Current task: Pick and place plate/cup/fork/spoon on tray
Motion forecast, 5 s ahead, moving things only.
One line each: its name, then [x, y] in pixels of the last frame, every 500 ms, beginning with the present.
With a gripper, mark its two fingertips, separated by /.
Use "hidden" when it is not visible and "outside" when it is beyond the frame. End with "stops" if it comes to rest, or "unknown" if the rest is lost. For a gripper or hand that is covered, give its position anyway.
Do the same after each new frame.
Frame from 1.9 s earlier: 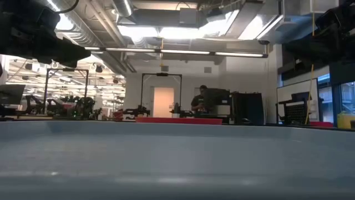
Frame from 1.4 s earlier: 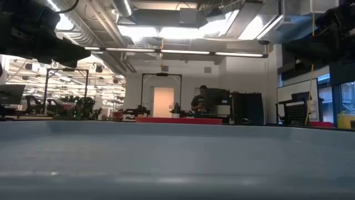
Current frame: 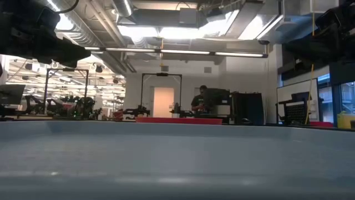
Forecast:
robot's left gripper: [90, 53]/[86, 51] [90, 53]/[86, 51] [90, 53]/[85, 51] [93, 48]/[89, 46] [90, 25]/[85, 21] stops
robot's right gripper: [279, 41]/[275, 43] [279, 41]/[275, 43] [279, 41]/[275, 43] [276, 37]/[273, 40] [280, 20]/[276, 24] outside [235, 20]/[237, 20] [206, 54]/[207, 54] [204, 80]/[204, 80] [207, 99]/[206, 100] [209, 109]/[206, 109]

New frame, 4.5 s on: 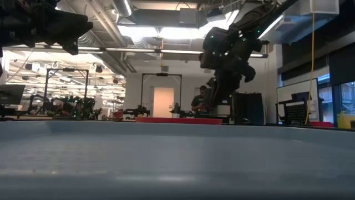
red plate: [179, 123] [179, 123] [179, 123] [179, 123] [180, 123] [186, 120] [183, 106] [188, 87] [204, 62] [235, 69] [219, 136]
robot's left gripper: [92, 24]/[88, 19] [92, 24]/[88, 20] [92, 24]/[88, 20] [92, 24]/[88, 20] [92, 24]/[88, 20] [92, 24]/[88, 20] [92, 24]/[88, 20] [93, 25]/[90, 21] [90, 23]/[85, 17] [89, 19]/[84, 12] [89, 20]/[84, 14]
robot's right gripper: [207, 99]/[206, 100] [209, 109]/[206, 109] [208, 110]/[205, 109] [208, 111]/[205, 111] [209, 119]/[206, 118] [203, 117]/[203, 117] [195, 91]/[194, 91] [209, 69]/[208, 69] [245, 28]/[244, 28] [303, 23]/[300, 25] [284, 3]/[271, 14]

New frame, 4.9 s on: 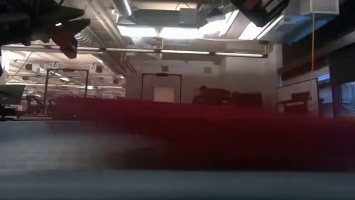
red plate: [222, 136] [210, 137] stops
robot's left gripper: [89, 20]/[84, 14] [89, 22]/[85, 16] [89, 23]/[85, 16] [91, 25]/[87, 19] [93, 31]/[89, 25] [93, 33]/[90, 27] stops
robot's right gripper: outside [243, 45]/[237, 49] [324, 57]/[321, 58] outside outside outside outside outside outside outside outside

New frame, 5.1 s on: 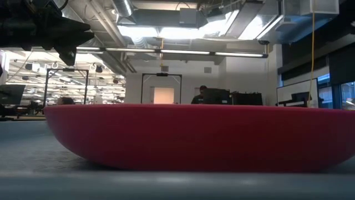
robot's right gripper: outside [322, 91]/[322, 91] [323, 117]/[323, 117] [318, 116]/[318, 116] [311, 116]/[313, 116] [309, 117]/[311, 116] [305, 117]/[307, 116] [305, 116]/[308, 116] [302, 116]/[308, 115] outside outside

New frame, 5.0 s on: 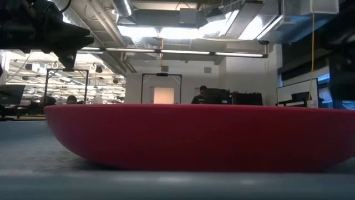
red plate: [207, 137] [207, 137] [207, 137] [207, 137] [207, 137] [207, 137] [207, 137] [207, 137] [207, 137] [207, 137] [223, 139]
robot's right gripper: outside outside outside outside outside outside outside outside [296, 92]/[297, 93] [283, 106]/[284, 106] [293, 121]/[294, 121]

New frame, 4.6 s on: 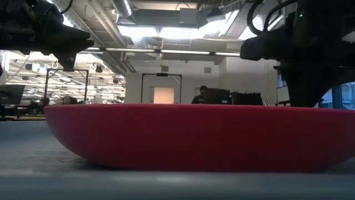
red plate: [207, 137] [227, 139] [246, 141] [239, 141] [226, 140] [212, 140] [209, 140] [209, 141] stops
robot's right gripper: [284, 108]/[285, 108] [300, 120]/[301, 120] [303, 122]/[304, 122] [303, 121]/[308, 121] [287, 122]/[296, 121] [270, 121]/[279, 122] [289, 123]/[295, 122] [293, 132]/[297, 132] [289, 129]/[292, 129] [299, 119]/[302, 118] [285, 91]/[286, 90]

